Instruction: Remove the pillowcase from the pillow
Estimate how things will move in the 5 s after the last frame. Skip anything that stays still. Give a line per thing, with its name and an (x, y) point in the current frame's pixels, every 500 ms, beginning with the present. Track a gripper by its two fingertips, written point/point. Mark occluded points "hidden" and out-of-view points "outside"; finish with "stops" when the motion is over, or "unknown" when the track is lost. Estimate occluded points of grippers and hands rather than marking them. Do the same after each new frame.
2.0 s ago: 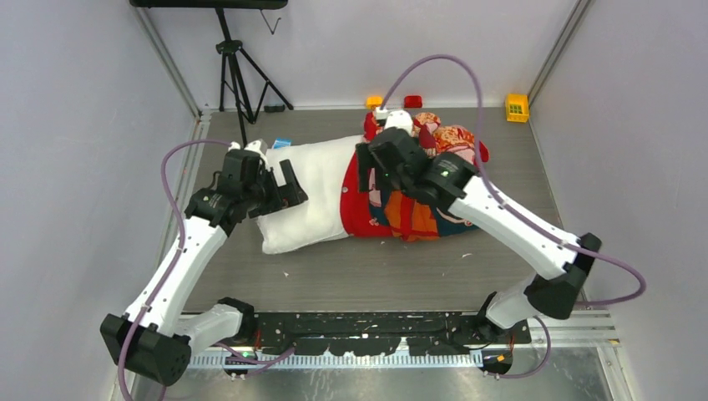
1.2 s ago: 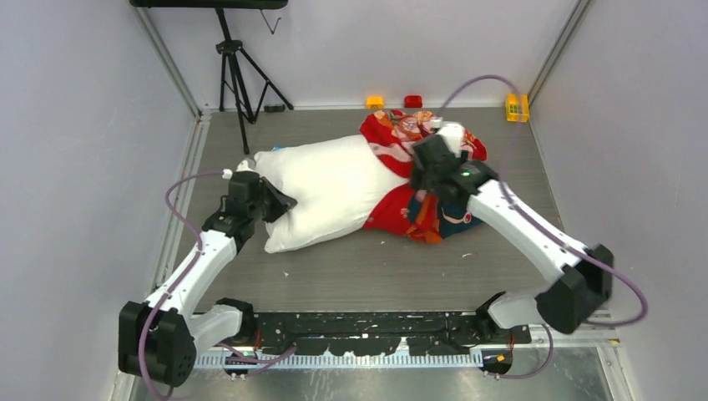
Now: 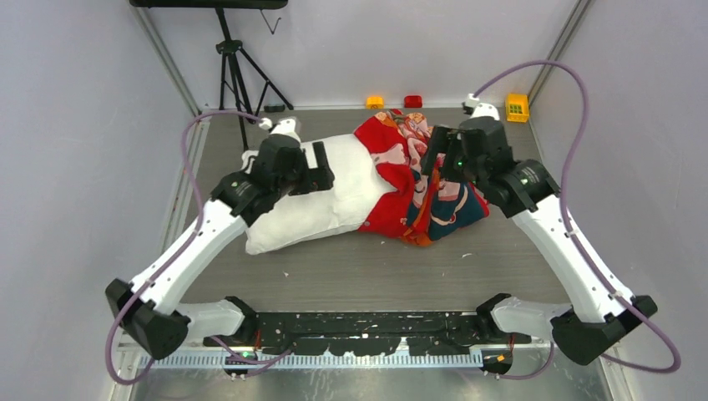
white pillow: (329, 192) (329, 192) (328, 194) (326, 193) (383, 212) (385, 213) (384, 214) (361, 209) (324, 210) (315, 207) (311, 208)
red patterned pillowcase: (420, 179) (419, 180) (425, 184) (427, 194) (484, 195) (486, 196) (484, 197) (459, 201) (419, 204) (414, 200) (413, 199)
robot's left gripper: (297, 179)/(332, 174) (304, 191)/(338, 190) (312, 195)/(313, 195) (274, 188)/(275, 188) (239, 192)/(241, 190) (310, 178)/(343, 178) (366, 196)/(396, 212) (347, 197)/(347, 197) (298, 195)/(299, 195) (278, 196)/(279, 196) (273, 199)/(274, 198)
robot's right gripper: (422, 161)/(455, 166) (389, 182)/(422, 179) (444, 183)/(447, 184) (463, 181)/(466, 183) (502, 177)/(510, 183) (475, 167)/(505, 183) (475, 172)/(507, 187) (455, 182)/(486, 195) (401, 190)/(434, 188) (447, 189)/(449, 189) (453, 193)/(460, 197)

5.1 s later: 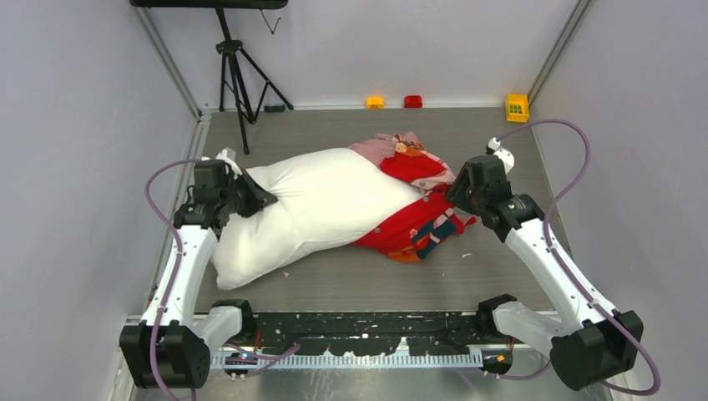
white pillow: (311, 208) (310, 209) (310, 209) (313, 207) (318, 204) (314, 201) (305, 198) (305, 198) (299, 195) (295, 213) (295, 196)
red patterned pillowcase: (413, 199) (407, 198) (407, 198) (411, 201) (419, 204) (415, 203) (404, 202) (401, 203) (400, 187) (431, 203) (445, 168)
robot's left gripper: (273, 199)/(273, 198) (277, 196)/(278, 196) (276, 197)/(277, 197) (277, 197)/(278, 197) (275, 195)/(276, 195) (266, 193)/(267, 193) (265, 178)/(266, 178) (265, 178)/(266, 178) (254, 180)/(255, 180) (236, 183)/(236, 182) (252, 165)/(253, 165)
robot's right gripper: (450, 192)/(463, 198) (411, 173)/(441, 173) (385, 154)/(415, 151) (436, 143)/(436, 143) (453, 161)/(454, 162) (448, 145)/(469, 161) (409, 160)/(439, 162) (406, 228)/(434, 228) (430, 212)/(431, 212) (485, 209)/(486, 209) (473, 144)/(473, 145)

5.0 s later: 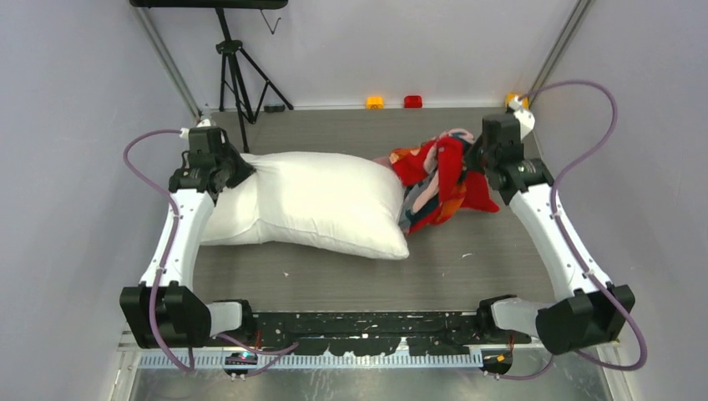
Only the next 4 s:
white pillow: (303, 204) (220, 119) (271, 149) (285, 160) (288, 163) (283, 164) (281, 157) (278, 153) (277, 152)
red patterned pillowcase: (439, 179) (499, 68) (409, 113) (380, 135) (377, 139) stops
robot's left gripper: (252, 169)/(252, 169) (227, 98)/(228, 97) (268, 138)/(268, 138) (275, 151)/(293, 138) (240, 147)/(273, 135) (246, 209)/(277, 201) (235, 192)/(265, 184) (234, 184)/(264, 178) (238, 178)/(269, 176)
robot's right gripper: (471, 156)/(471, 156) (518, 35)/(518, 36) (411, 69)/(413, 70) (416, 66)/(440, 75) (445, 107)/(473, 113) (448, 193)/(476, 199) (462, 187)/(492, 194) stops

